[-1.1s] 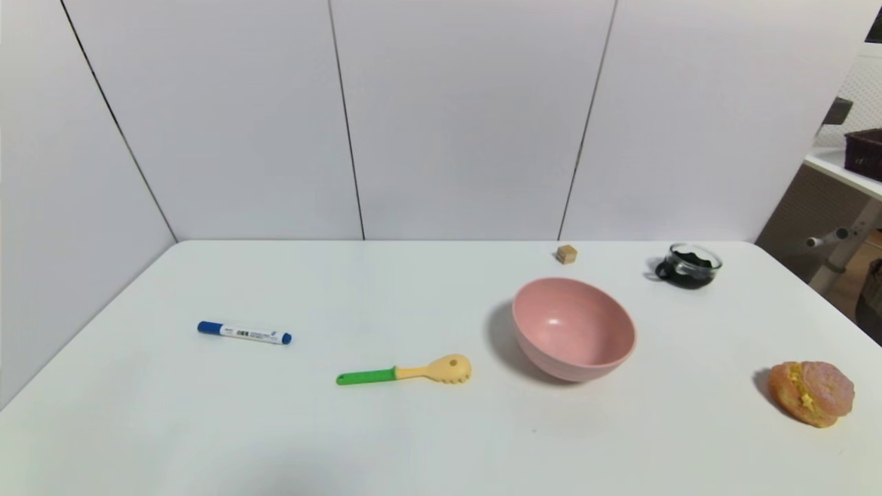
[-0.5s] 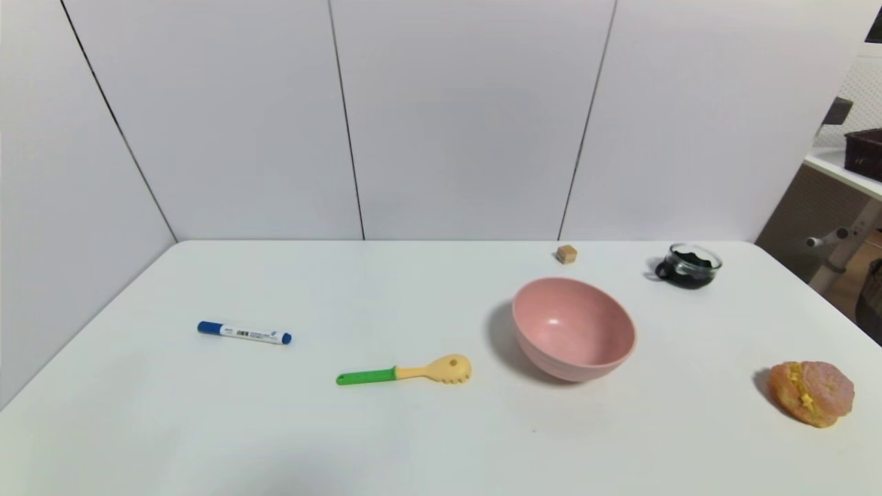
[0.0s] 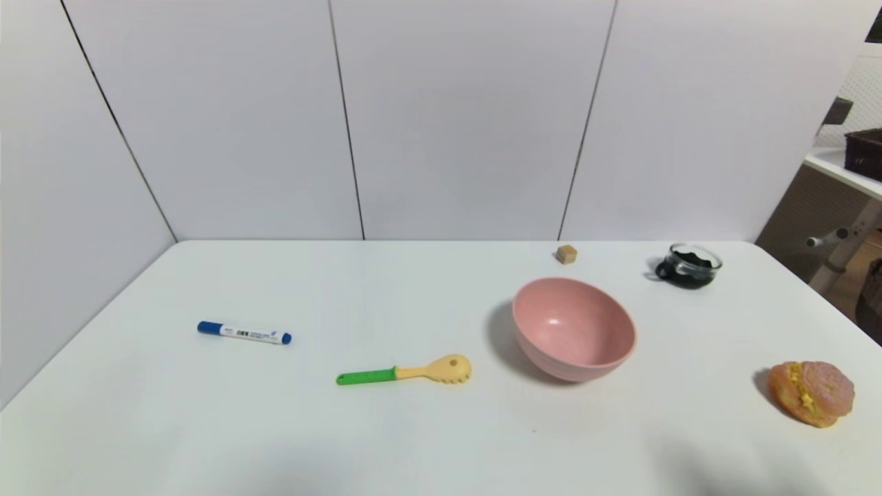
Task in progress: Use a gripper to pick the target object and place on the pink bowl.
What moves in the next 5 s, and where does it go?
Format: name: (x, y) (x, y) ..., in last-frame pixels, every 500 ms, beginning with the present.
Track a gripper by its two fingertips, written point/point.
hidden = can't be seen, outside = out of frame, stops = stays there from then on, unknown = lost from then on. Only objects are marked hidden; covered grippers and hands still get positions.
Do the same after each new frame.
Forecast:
cream puff pastry: (812, 393) (812, 393) (812, 393) (812, 393) (812, 393) (812, 393) (812, 393) (812, 393) (815, 383) (797, 330) (708, 277)
robot's right gripper: outside (868, 315)/outside (825, 313)/outside (808, 339)/outside (791, 362)/(881, 391) (793, 361)/(880, 389) (789, 367)/(875, 396) (789, 379)/(861, 404) (806, 388)/(843, 400) (802, 323)/(837, 331) (688, 267)/(717, 267)

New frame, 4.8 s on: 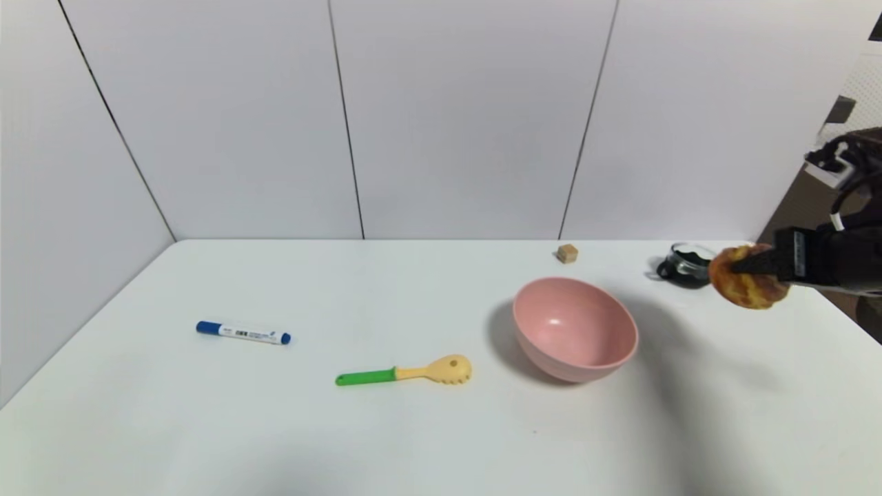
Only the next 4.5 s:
cream puff pastry: (750, 276) (645, 279) (592, 294) (577, 304) (580, 318) (568, 335) stops
robot's right gripper: (738, 273)/(770, 277) (632, 277)/(654, 275) (584, 293)/(598, 290) (565, 303)/(592, 296) (559, 303)/(604, 293) (613, 274)/(670, 268) (796, 339)/outside (858, 476)/outside outside outside

